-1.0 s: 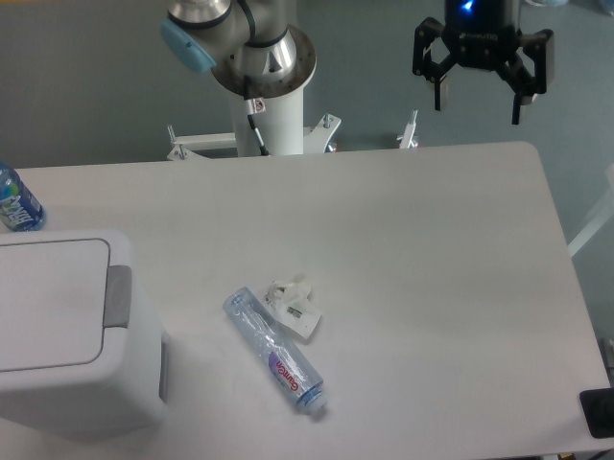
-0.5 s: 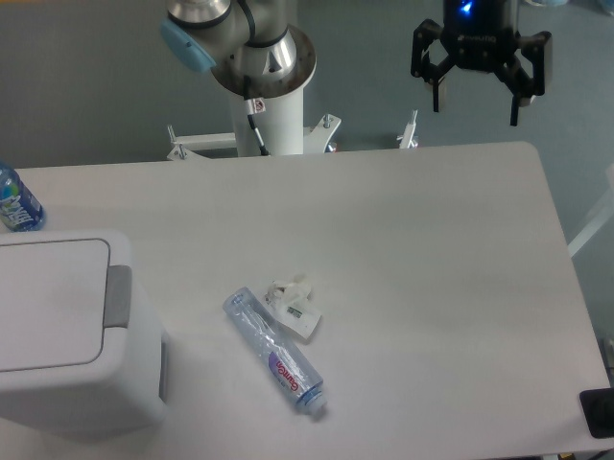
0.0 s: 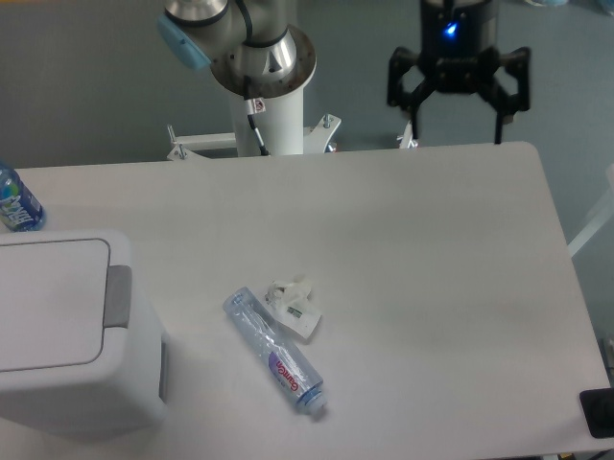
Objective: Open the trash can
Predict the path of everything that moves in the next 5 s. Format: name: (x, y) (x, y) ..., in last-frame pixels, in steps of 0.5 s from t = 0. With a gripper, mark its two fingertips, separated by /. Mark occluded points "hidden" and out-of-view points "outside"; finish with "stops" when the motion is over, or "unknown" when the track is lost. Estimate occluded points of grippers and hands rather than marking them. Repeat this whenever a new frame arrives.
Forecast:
gripper: (502, 139)/(425, 136) (406, 206)/(330, 208) (304, 259)/(229, 265) (230, 295)/(151, 296) (213, 298)/(134, 297) (210, 301)/(132, 300) (210, 303)/(133, 302) (210, 305)/(134, 304) (211, 307)/(135, 306) (241, 299)/(153, 298) (374, 255)/(289, 262)

